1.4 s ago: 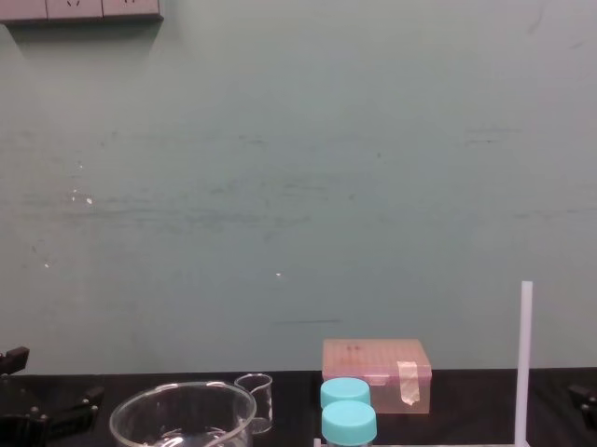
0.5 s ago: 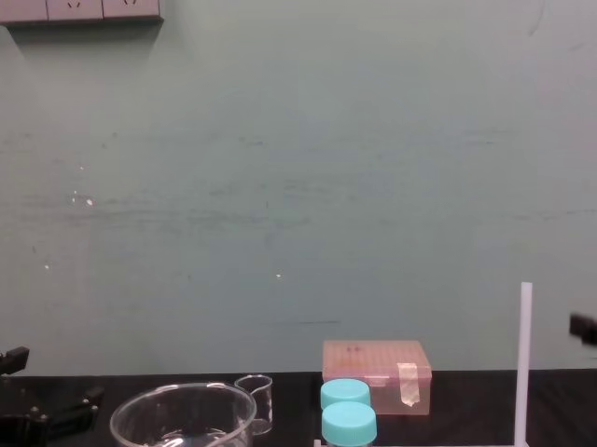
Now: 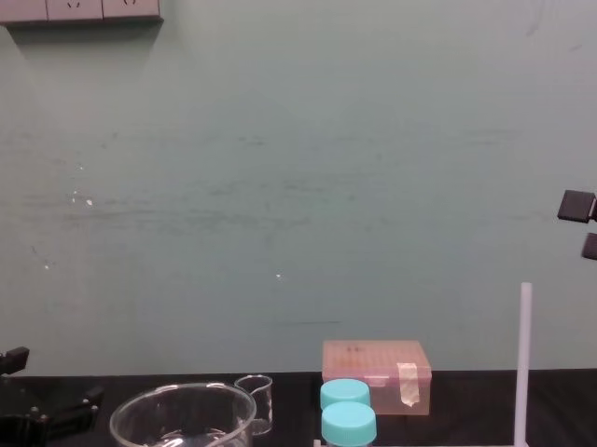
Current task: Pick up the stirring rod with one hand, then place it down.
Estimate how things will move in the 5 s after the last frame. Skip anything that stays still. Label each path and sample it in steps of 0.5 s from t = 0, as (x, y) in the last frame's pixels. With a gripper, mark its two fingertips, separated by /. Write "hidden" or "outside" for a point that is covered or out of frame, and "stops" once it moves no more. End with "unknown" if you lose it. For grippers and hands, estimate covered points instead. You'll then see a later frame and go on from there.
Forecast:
white stirring rod: (521, 419) (521, 419) (521, 419) (521, 419) (521, 419) (521, 419) (521, 419) (521, 419) (521, 413) (523, 353) (519, 270)
right black gripper: (565, 206)/(587, 246) (536, 263)/(559, 288) (507, 321)/(532, 330) (493, 343)/(518, 346) (490, 342)/(515, 344) (486, 341)/(511, 343) (488, 341)/(510, 343) (495, 341)/(508, 342) (502, 334)/(507, 334) (504, 271)/(509, 271) (500, 188)/(504, 189)

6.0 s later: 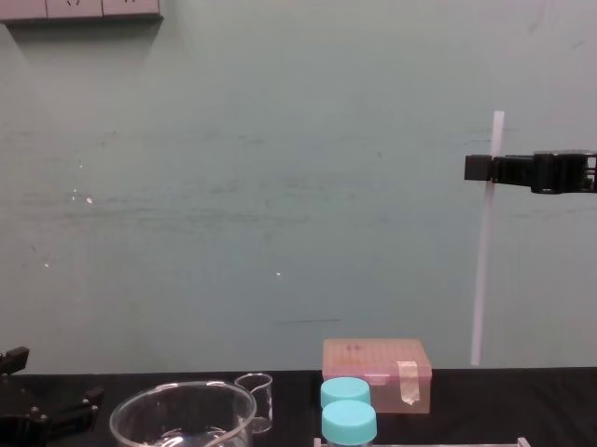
white stirring rod: (487, 238) (487, 238) (487, 238) (487, 238) (487, 238) (487, 238) (487, 238) (503, 210) (544, 214) (554, 262) (540, 308)
right black gripper: (470, 168)/(475, 169) (470, 168)/(475, 169) (470, 168)/(475, 169) (470, 168)/(475, 169) (470, 168)/(475, 169) (470, 168)/(475, 169) (470, 168)/(475, 169) (487, 136)/(492, 137) (526, 131)/(530, 131) (533, 173)/(535, 171) (519, 221)/(520, 216)

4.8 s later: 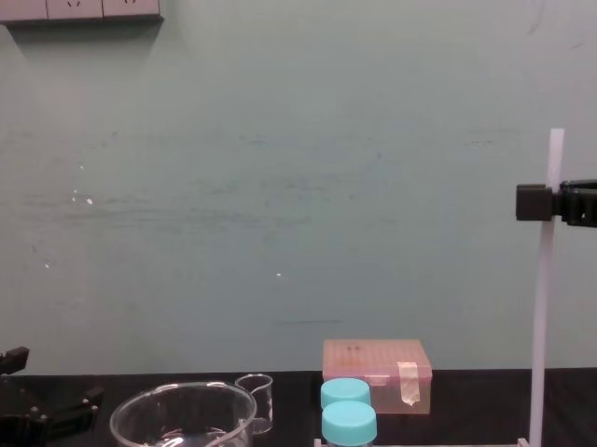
white stirring rod: (543, 293) (536, 330) (529, 367) (522, 404) (521, 408) (520, 411) (518, 415) (509, 417) (500, 419) (503, 419) (509, 420)
right black gripper: (522, 205)/(523, 200) (515, 246)/(515, 240) (507, 287)/(507, 280) (499, 328)/(498, 319) (498, 333)/(497, 324) (498, 338)/(497, 329) (496, 339)/(496, 327) (493, 321)/(495, 301) (489, 303)/(494, 274) (497, 259)/(524, 235) (506, 210)/(561, 191)

